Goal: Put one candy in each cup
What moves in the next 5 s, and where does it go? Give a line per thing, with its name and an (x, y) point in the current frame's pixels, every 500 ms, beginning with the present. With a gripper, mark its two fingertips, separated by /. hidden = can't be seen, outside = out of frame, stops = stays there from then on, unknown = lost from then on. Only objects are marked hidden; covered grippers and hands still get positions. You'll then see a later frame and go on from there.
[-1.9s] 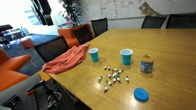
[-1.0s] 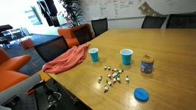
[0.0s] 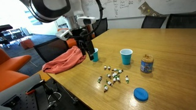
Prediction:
wrapped candy: (100, 79) (100, 79) (100, 79) (100, 79) (100, 79) (100, 77) (99, 74) (98, 64) (96, 54) (95, 46) hidden
gripper: (92, 59)/(85, 55) (93, 60)/(86, 56) (97, 71)/(90, 66) (99, 79)/(93, 73) (102, 81)/(97, 75) (102, 80)/(100, 78) (101, 74)/(100, 74) (98, 50)/(97, 50) (100, 43)/(99, 43) (96, 47)/(95, 47) (94, 48)/(91, 47)

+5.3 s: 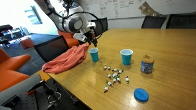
wrapped candy: (105, 68) (105, 68) (105, 68) (105, 68) (105, 68) (105, 67) (106, 66) (108, 64) (114, 57) (119, 50) (122, 47)
gripper: (96, 46)/(91, 44) (97, 50)/(91, 47) (103, 61)/(96, 56) (106, 66)/(99, 61) (108, 67)/(102, 63) (108, 69)/(104, 66) (107, 68)/(105, 67) (110, 62)/(109, 61) (118, 49)/(117, 47) (122, 49)/(120, 47) (124, 47)/(123, 46)

